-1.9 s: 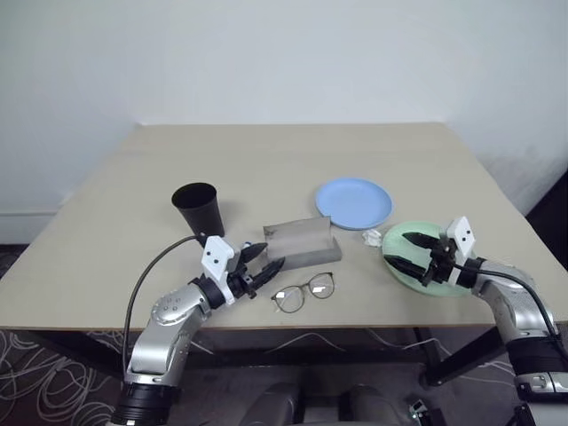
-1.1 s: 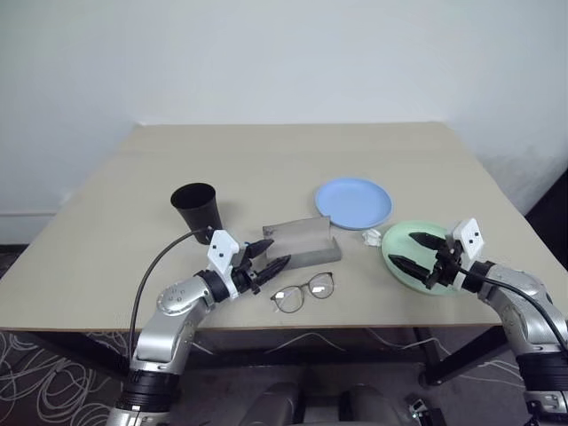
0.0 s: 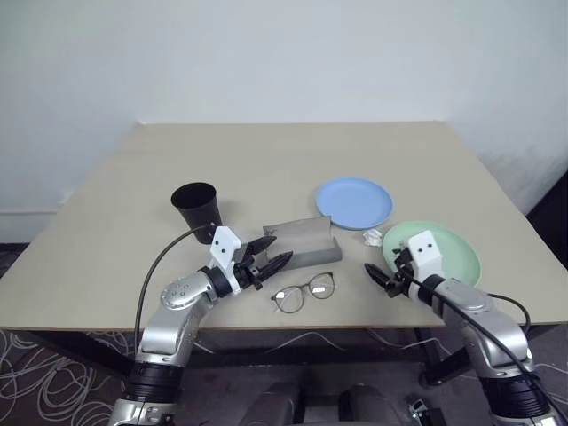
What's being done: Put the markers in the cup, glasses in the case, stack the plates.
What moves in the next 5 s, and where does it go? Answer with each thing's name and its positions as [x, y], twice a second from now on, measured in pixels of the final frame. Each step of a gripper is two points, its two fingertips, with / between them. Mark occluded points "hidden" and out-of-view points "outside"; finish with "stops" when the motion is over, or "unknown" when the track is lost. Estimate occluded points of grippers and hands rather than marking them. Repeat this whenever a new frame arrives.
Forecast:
green plate: [431, 258] [436, 253] [437, 230] [439, 207] [399, 175] [361, 187] [351, 201] stops
crumpled white tissue: [372, 237] [372, 237] [372, 237] [372, 237] [372, 237] [371, 237] [368, 236] [368, 236] [368, 235] [368, 231] [362, 222]
left gripper: [277, 236]/[293, 252] [280, 236]/[296, 252] [281, 235]/[297, 250] [282, 233]/[298, 249] [288, 231]/[303, 246] stops
right gripper: [364, 264]/[393, 250] [390, 259]/[396, 255] [395, 241]/[400, 236] [399, 222]/[403, 217] [372, 194]/[376, 190] [337, 203]/[342, 196] [331, 211]/[346, 190] [359, 227]/[383, 206] [359, 239]/[379, 227] [369, 234]/[373, 230] [365, 225]/[370, 220]

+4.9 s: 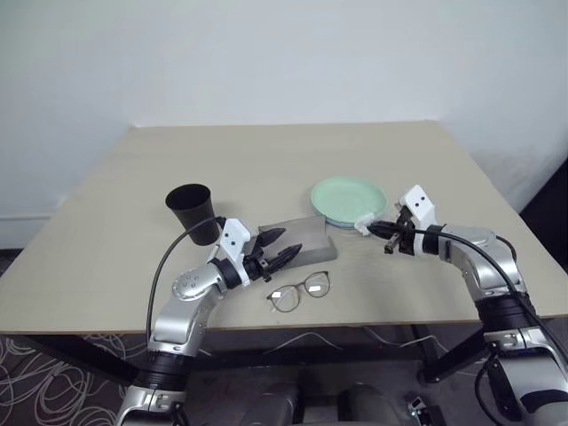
crumpled white tissue: [365, 224] [353, 216] [346, 212] stops
eyeglasses: [303, 292] [303, 292] [303, 292] [303, 292] [303, 292] [303, 292] [304, 293] [305, 294] [307, 271] [300, 235] [301, 238]
left gripper: [286, 229]/[302, 244] [285, 229]/[301, 244] [284, 232]/[300, 248] [295, 251]/[303, 271] [304, 269]/[305, 291] [305, 277]/[305, 297] [306, 283]/[305, 293] [306, 286]/[305, 289] [308, 264]/[306, 267] [301, 230]/[299, 233] [302, 230]/[300, 233]
right gripper: [367, 227]/[370, 224] [357, 216]/[371, 203] [354, 228]/[370, 207] [353, 246]/[368, 224] [351, 254]/[366, 231] [349, 255]/[365, 233] [349, 255]/[366, 233] [350, 254]/[367, 232] [356, 250]/[373, 228] [357, 251]/[374, 229] [357, 255]/[374, 233]

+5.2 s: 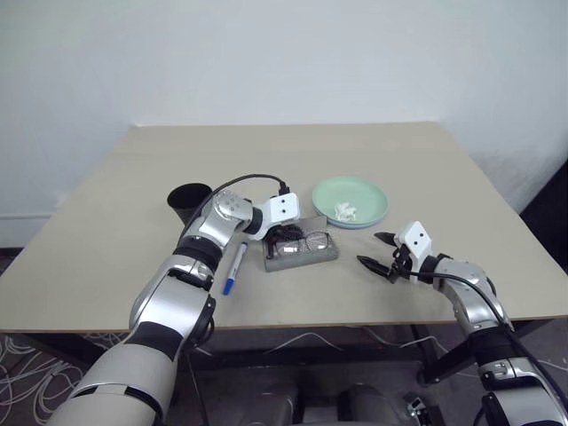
marker with blue cap: [236, 268] [236, 268] [236, 268] [236, 268] [236, 268] [236, 268] [236, 268] [236, 268] [224, 234] [209, 190] [194, 147]
left gripper: [304, 233]/[302, 237] [301, 202]/[302, 206] [296, 208]/[297, 211] [290, 214]/[291, 217] [282, 214]/[284, 218] [262, 224]/[269, 227] [229, 249]/[260, 250] [226, 251]/[259, 251] [220, 214]/[236, 215] [206, 168]/[218, 170] [192, 122]/[199, 124]
right gripper: [357, 256]/[374, 234] [355, 256]/[372, 234] [351, 242]/[370, 218] [351, 245]/[369, 221] [348, 246]/[365, 222] [345, 247]/[361, 223] [343, 250]/[360, 226] stops

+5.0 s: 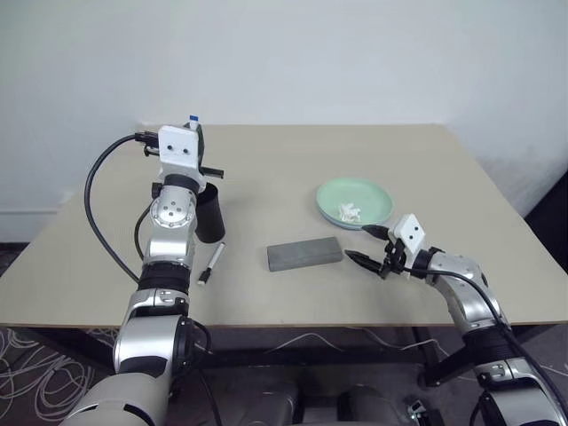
marker with blue cap: [194, 147] hidden hidden hidden [200, 209] stops
marker with black cap: [210, 264] [210, 264] [210, 264] [210, 264] [210, 265] [208, 265] [223, 257] [229, 216] [189, 142] hidden hidden
left gripper: [192, 122]/[199, 124] [190, 125]/[222, 133] [231, 149]/[257, 159] [221, 219]/[246, 226] [199, 249]/[225, 251] [210, 254]/[216, 255] [226, 247]/[231, 249] [232, 205]/[237, 208] [187, 129]/[193, 130] [175, 135]/[195, 139] [175, 136]/[207, 143]
right gripper: [344, 250]/[361, 227] [346, 251]/[362, 227] [343, 248]/[360, 225] [343, 248]/[359, 225] [343, 247]/[359, 224] [343, 250]/[359, 227] [339, 253]/[353, 228] [337, 251]/[352, 225] [332, 246]/[345, 218] stops

